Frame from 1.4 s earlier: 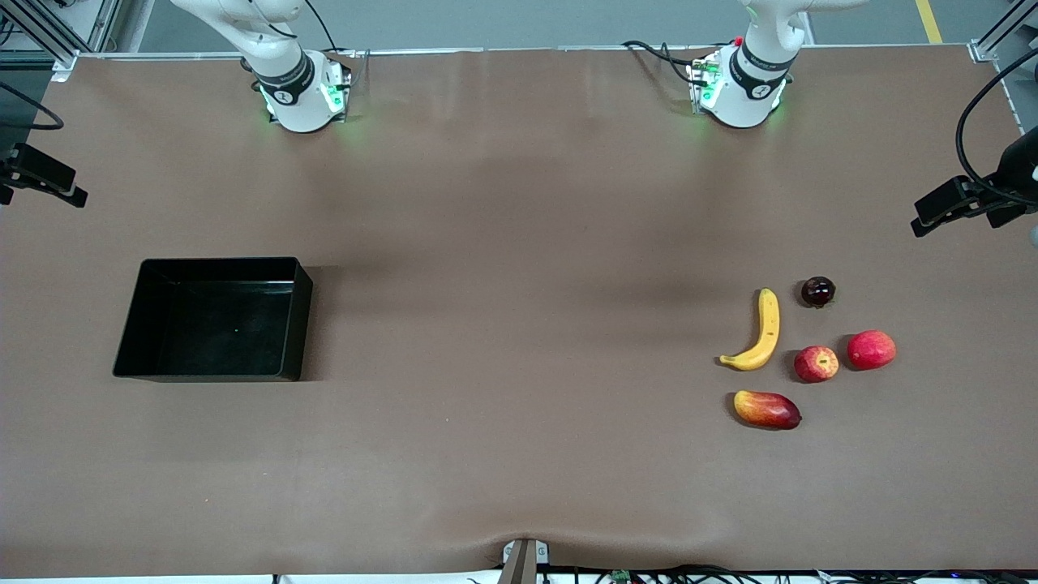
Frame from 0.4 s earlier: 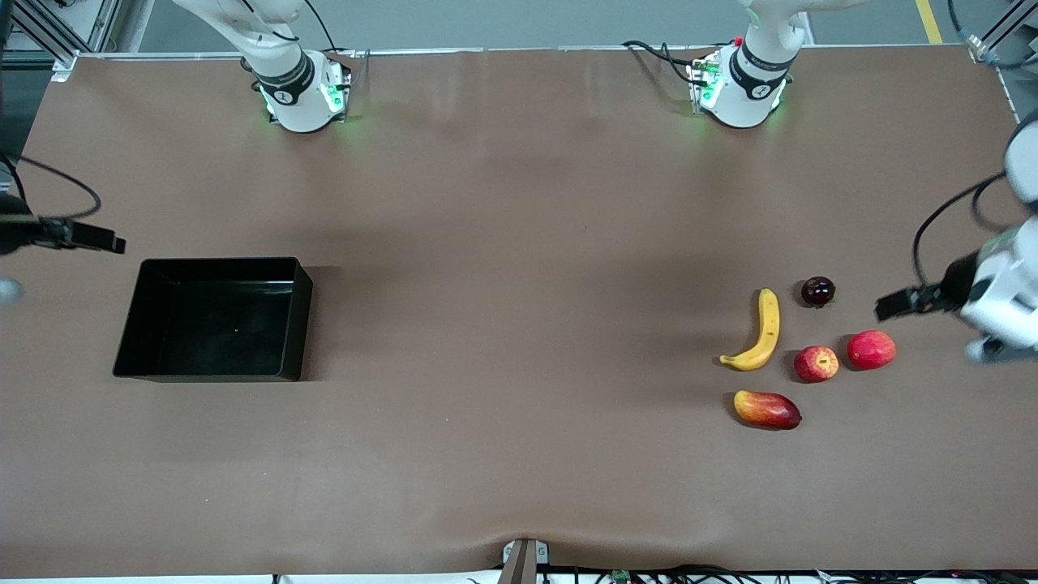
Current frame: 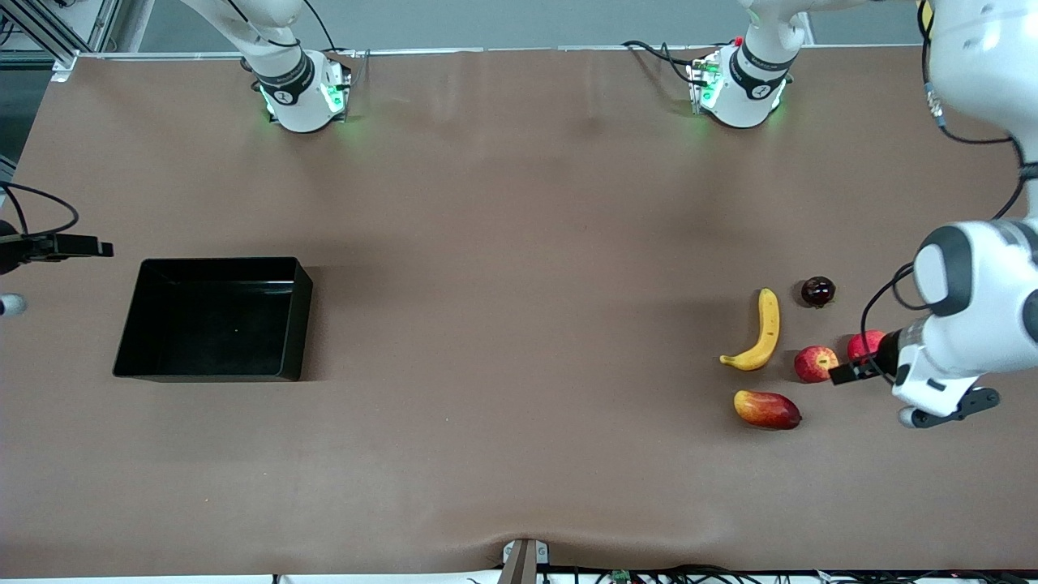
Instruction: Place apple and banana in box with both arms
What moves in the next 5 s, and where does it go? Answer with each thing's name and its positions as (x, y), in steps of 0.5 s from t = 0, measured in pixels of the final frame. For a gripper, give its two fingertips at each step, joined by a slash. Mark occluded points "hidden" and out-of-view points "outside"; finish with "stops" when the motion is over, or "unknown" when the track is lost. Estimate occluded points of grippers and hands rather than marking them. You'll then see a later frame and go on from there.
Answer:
black box: (214, 320) (214, 320) (214, 320) (214, 320) (213, 323) (212, 326) (271, 322) (330, 318) (407, 319) (498, 323) (540, 326)
red-yellow apple: (816, 363) (816, 363) (816, 363) (816, 363) (815, 362) (814, 362) (812, 357) (809, 352) (799, 347) (783, 341) hidden
robot's left gripper: (834, 376)/(880, 361) (814, 382)/(848, 355) (822, 376)/(853, 347) (818, 378)/(849, 350) (811, 377)/(842, 350) (804, 375)/(829, 353) (797, 379)/(823, 360) (800, 369)/(829, 350) (782, 356)/(812, 339) (766, 354)/(798, 338) (740, 335)/(773, 317)
robot's right gripper: (61, 255)/(110, 251) (29, 277)/(82, 274) (59, 304)/(101, 303) (74, 314)/(111, 316) (127, 304)/(153, 306) (142, 304)/(145, 304) (153, 307)/(156, 307) (226, 315)/(228, 315) (334, 312)/(337, 312) (426, 305)/(429, 305) (471, 306)/(478, 307)

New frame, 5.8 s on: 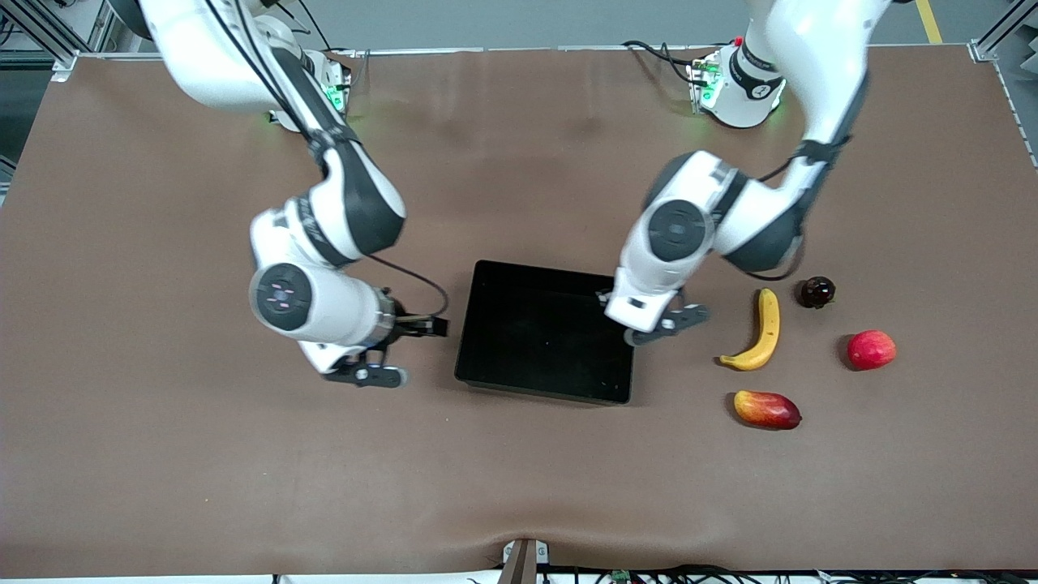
yellow banana: (759, 333) (759, 333) (759, 333) (759, 333) (759, 333) (759, 333) (759, 333) (758, 333) (756, 331) (722, 321) (635, 313)
robot's left gripper: (609, 306)/(644, 293) (577, 315)/(608, 305) (571, 319)/(611, 306) (619, 329)/(667, 310) (752, 345)/(807, 338) (773, 345)/(819, 349) (751, 328)/(788, 333) (755, 327)/(779, 332) (754, 333)/(770, 337) (743, 313)/(763, 315) (626, 297)/(646, 297)
robot's right gripper: (390, 327)/(438, 331) (276, 326)/(329, 332) (120, 274)/(178, 279) (51, 192)/(120, 198) (29, 176)/(95, 183) (12, 182)/(82, 189) stops

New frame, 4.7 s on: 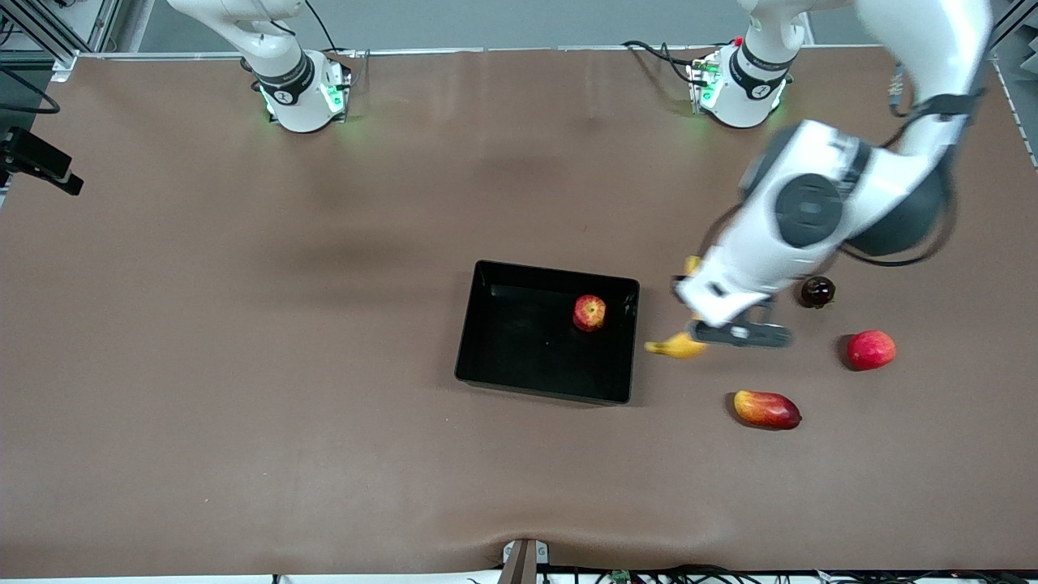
yellow banana: (689, 313) (594, 313) (548, 313) (535, 316) (524, 319) (522, 326) stops
robot's left gripper: (694, 305)/(714, 306) (594, 300)/(612, 300) (552, 303)/(570, 303) (535, 305)/(552, 306) (525, 314)/(541, 315) (523, 323)/(538, 324) (524, 329)/(563, 330) (703, 337)/(765, 331) (926, 308)/(998, 297) (917, 228)/(991, 221) (875, 196)/(949, 192)

